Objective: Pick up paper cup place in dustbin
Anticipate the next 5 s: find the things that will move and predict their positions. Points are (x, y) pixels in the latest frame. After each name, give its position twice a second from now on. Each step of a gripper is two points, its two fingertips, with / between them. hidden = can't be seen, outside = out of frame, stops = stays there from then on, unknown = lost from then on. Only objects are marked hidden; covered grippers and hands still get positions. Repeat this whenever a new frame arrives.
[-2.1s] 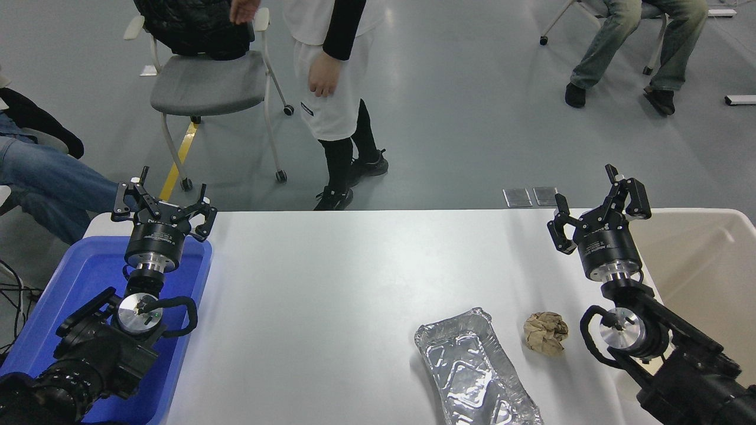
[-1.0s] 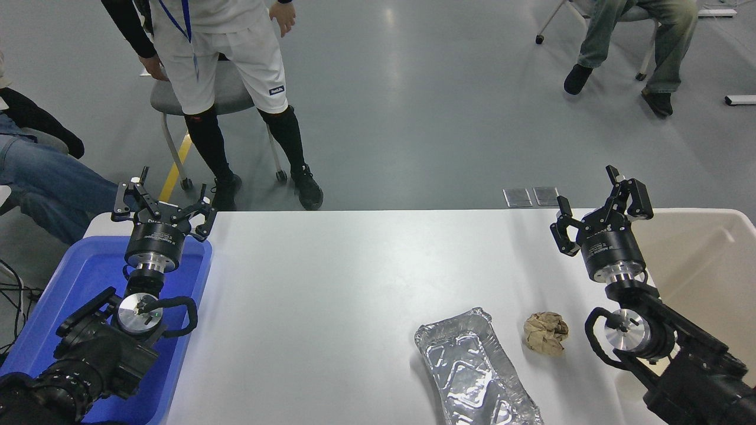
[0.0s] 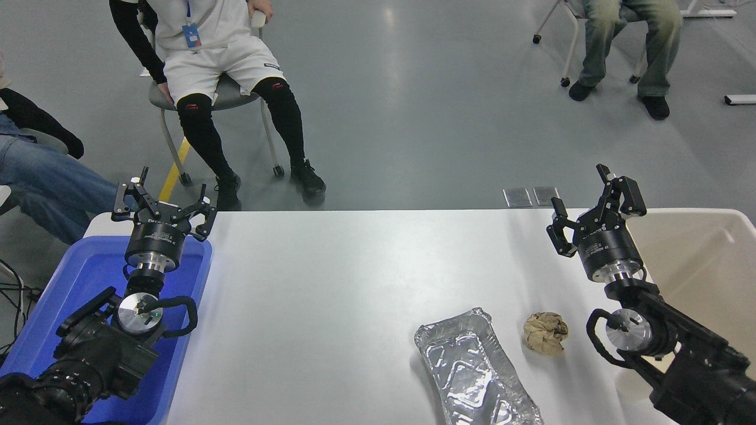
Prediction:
right gripper: (554, 198)/(599, 165) (568, 188)/(594, 145) (602, 192)/(594, 150) (640, 190)/(612, 156) (663, 205)/(620, 173) (706, 233)/(647, 207) (739, 260)/(673, 248) (744, 289)/(678, 288) (723, 314)/(663, 317) (713, 334)/(656, 336) (718, 348)/(662, 350)

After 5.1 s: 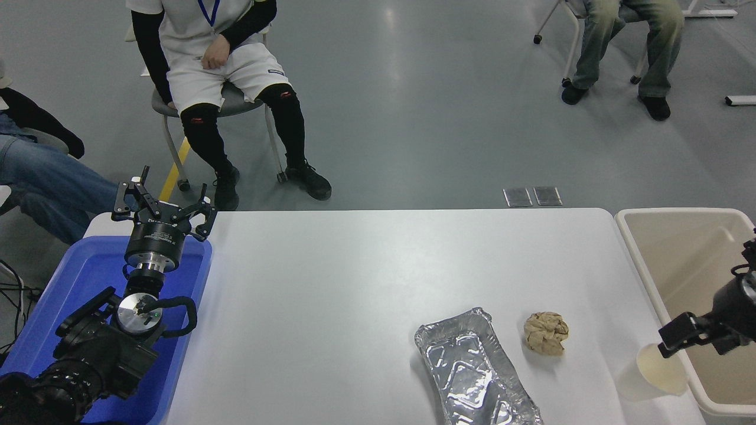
white paper cup: (653, 373) (653, 373) (658, 374) (661, 374) (658, 359) (653, 294) (657, 211) (665, 161) (709, 157) (754, 163) hidden
right gripper: (719, 351)/(663, 353) (711, 360)/(654, 360) (700, 371)/(670, 373) (691, 379)/(683, 384) (688, 361)/(680, 366) (682, 294)/(673, 299) (686, 208)/(678, 213) (697, 157)/(688, 161) (706, 148)/(698, 152) outside outside

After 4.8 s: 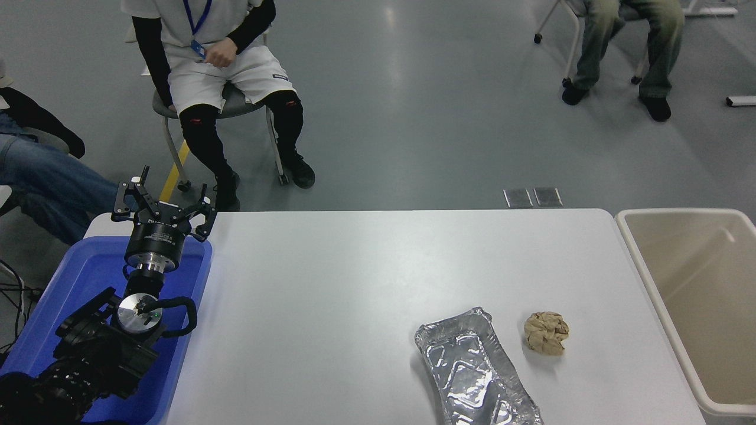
right gripper: outside outside outside outside (755, 286)/(748, 273) (755, 280)/(734, 263) (733, 272)/(701, 258) (702, 260)/(659, 253) (681, 248)/(621, 245) (646, 217)/(587, 221) (614, 181)/(556, 190)

